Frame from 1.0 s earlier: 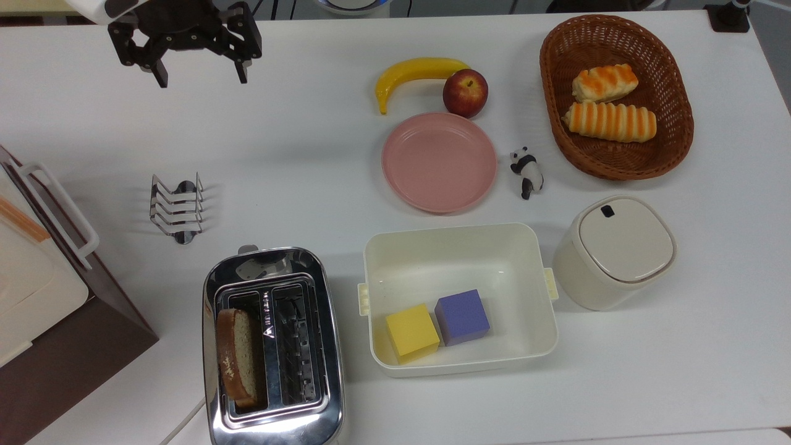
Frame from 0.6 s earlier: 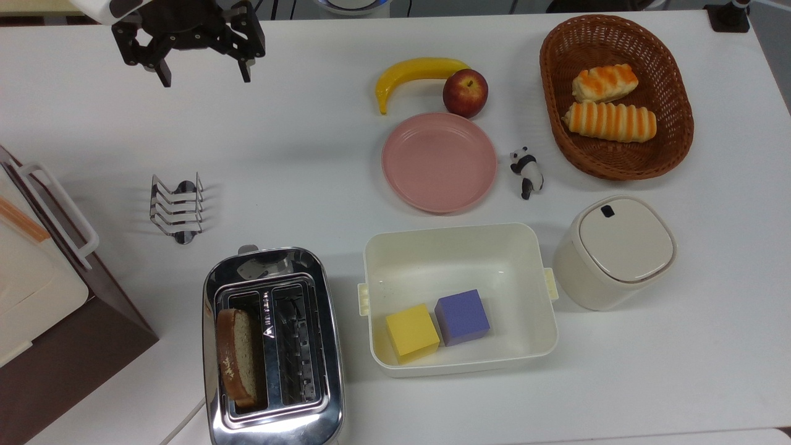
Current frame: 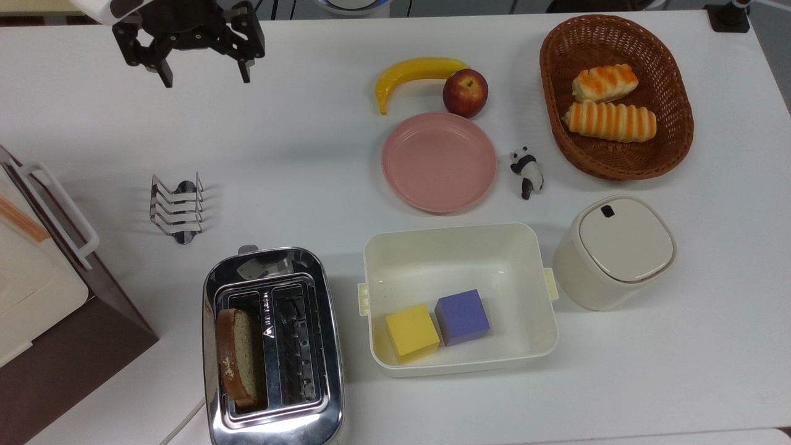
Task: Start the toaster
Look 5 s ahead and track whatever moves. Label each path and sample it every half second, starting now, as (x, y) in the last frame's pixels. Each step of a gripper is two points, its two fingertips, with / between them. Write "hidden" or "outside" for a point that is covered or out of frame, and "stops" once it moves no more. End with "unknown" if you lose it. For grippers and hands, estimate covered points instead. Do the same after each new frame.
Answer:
gripper: (174, 82)/(244, 78) (200, 87)/(223, 86) (212, 88)/(213, 88) (213, 112)/(214, 112) (217, 176)/(218, 176) (229, 223)/(229, 223) (245, 247)/(245, 247) (256, 253)/(256, 253) (263, 271)/(263, 271) (258, 269)/(258, 269) (251, 215)/(252, 215)

